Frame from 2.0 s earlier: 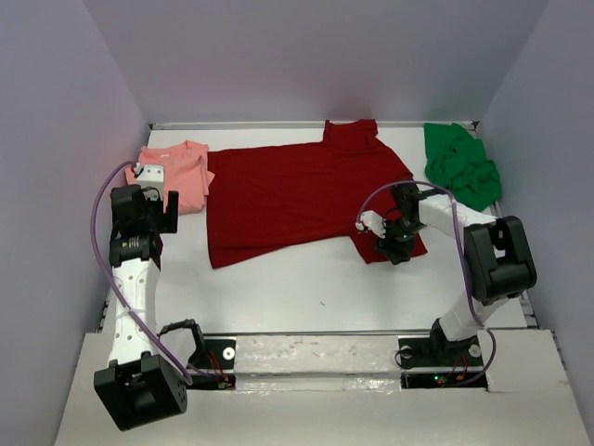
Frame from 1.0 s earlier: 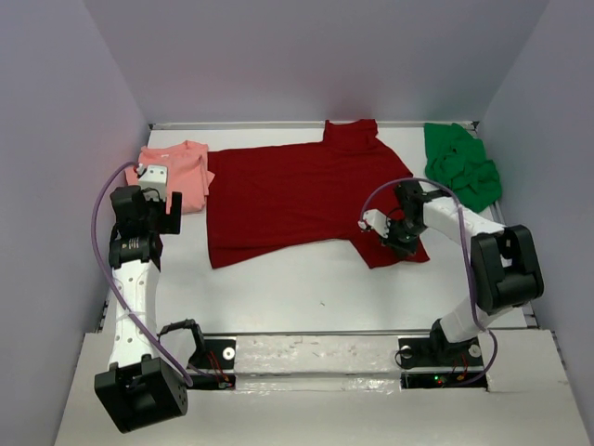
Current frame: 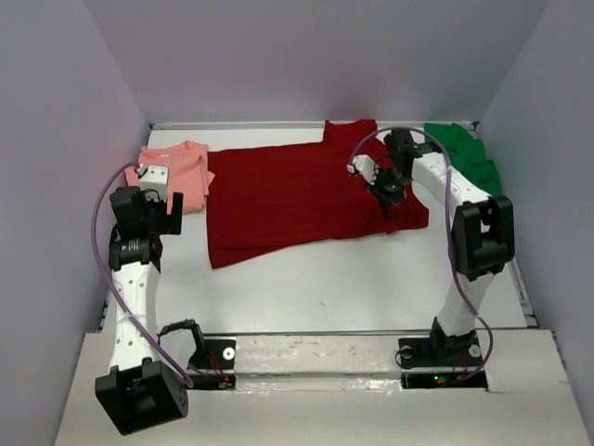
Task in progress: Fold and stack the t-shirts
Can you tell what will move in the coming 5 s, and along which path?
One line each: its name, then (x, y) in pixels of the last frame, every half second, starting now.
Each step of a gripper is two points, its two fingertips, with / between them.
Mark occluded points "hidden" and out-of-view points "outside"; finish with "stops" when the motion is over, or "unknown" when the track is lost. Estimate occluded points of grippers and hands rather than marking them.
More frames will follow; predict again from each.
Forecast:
right gripper: (383, 203)/(387, 204) (376, 187)/(380, 188) (373, 182)/(376, 183) (370, 177)/(374, 178) (370, 173)/(374, 174) (378, 168)/(383, 170) (374, 180)/(382, 183) (363, 197)/(374, 202) (361, 195)/(372, 200) (359, 192)/(369, 196) (365, 186)/(368, 188)

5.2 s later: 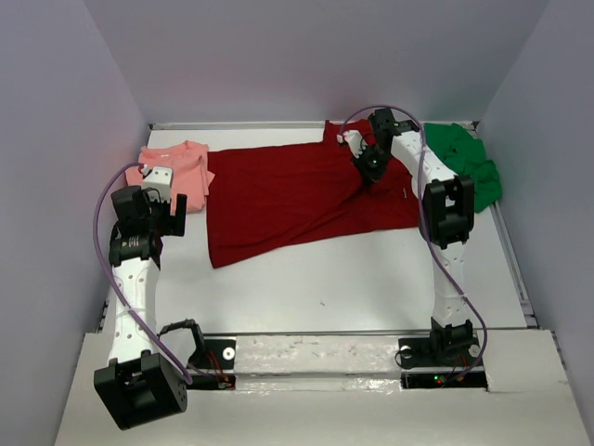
right gripper: (365, 182)/(368, 184) (354, 186)/(357, 187) (347, 187)/(350, 188) (339, 178)/(348, 183) (331, 167)/(347, 177) (338, 167)/(354, 177) (341, 179)/(356, 189) (345, 187)/(355, 194) (354, 191)/(358, 193) (357, 183)/(361, 185) (355, 175)/(359, 177)

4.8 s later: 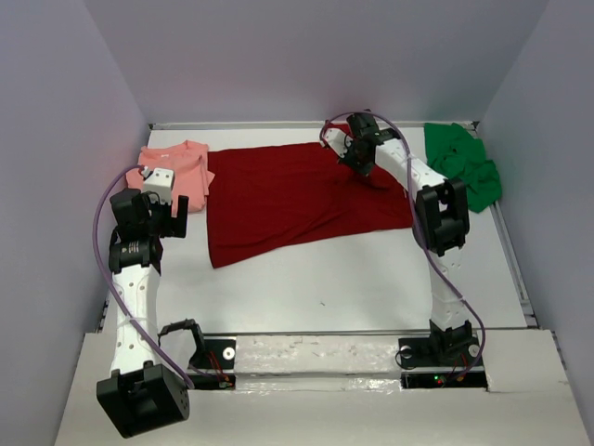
left gripper: (162, 196)/(183, 196) (162, 197)/(183, 197) (162, 197)/(183, 197) (162, 197)/(183, 197) (162, 197)/(183, 197) (172, 198)/(193, 201) (196, 201)/(215, 209) (202, 198)/(222, 206) (209, 207)/(222, 212) (216, 213)/(220, 215) (218, 216)/(223, 218)
right gripper: (357, 173)/(361, 175) (354, 176)/(358, 178) (354, 172)/(358, 174) (352, 167)/(357, 170) (345, 164)/(358, 171) (352, 151)/(370, 162) (373, 192)/(387, 206) (372, 201)/(385, 215) (373, 208)/(382, 218) (377, 214)/(381, 216) (377, 214)/(381, 216)

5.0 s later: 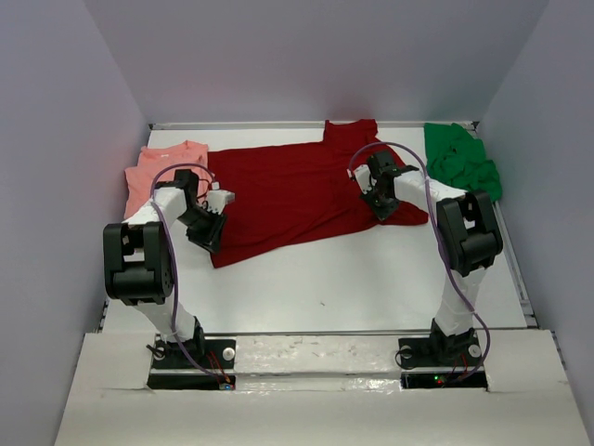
left gripper: (218, 216)/(223, 218) (219, 216)/(223, 218) (220, 216)/(224, 218) (218, 209)/(221, 211) (216, 206)/(220, 208) (215, 203)/(219, 205) (216, 201)/(219, 203) stops
right gripper: (377, 214)/(381, 216) (376, 213)/(380, 216) (376, 212)/(380, 215) (376, 211)/(379, 213) (374, 209)/(379, 214) (372, 206)/(383, 219) (380, 201)/(391, 215) (383, 208)/(395, 222) (386, 210)/(397, 223) (384, 205)/(388, 208) (386, 201)/(390, 204)

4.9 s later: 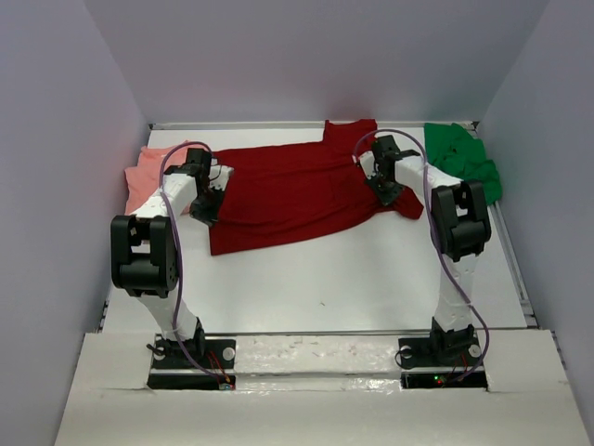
dark red t-shirt: (308, 186) (317, 186) (323, 189) (323, 190) (323, 190) (323, 190) (323, 190) (323, 190) (323, 190) (324, 190) (331, 194)
left gripper: (218, 199)/(222, 201) (220, 199)/(224, 201) (214, 196)/(234, 202) (207, 183)/(226, 189) (208, 151)/(228, 155) (213, 131)/(232, 134) (221, 130)/(241, 133) (222, 132)/(241, 135) stops
right gripper: (382, 200)/(386, 203) (402, 208)/(406, 211) (405, 212)/(409, 216) (388, 187)/(401, 203) (387, 151)/(400, 168) (391, 132)/(402, 149) (400, 146)/(409, 160) (408, 184)/(415, 195) (409, 196)/(417, 205) (413, 212)/(418, 215) (419, 224)/(424, 227)

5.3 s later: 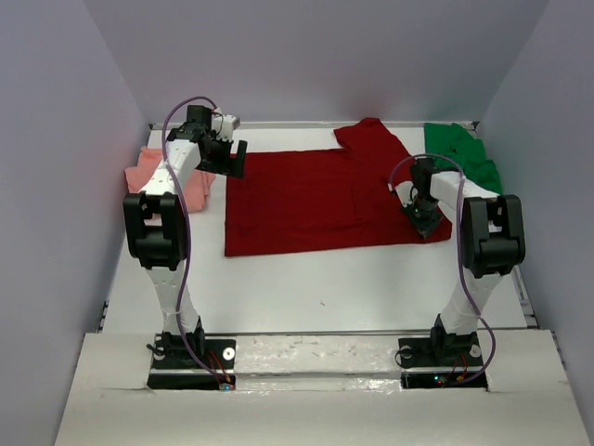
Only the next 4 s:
left gripper: (223, 138)/(242, 141) (226, 135)/(245, 138) (223, 110)/(242, 111) (223, 117)/(240, 117) (223, 125)/(239, 125) (226, 130)/(243, 131) (234, 128)/(251, 130) (238, 128)/(254, 131) (240, 129)/(257, 132)
right gripper: (420, 231)/(425, 235) (415, 167)/(427, 181) (398, 115)/(407, 142) (390, 113)/(398, 138) (401, 124)/(407, 147) stops

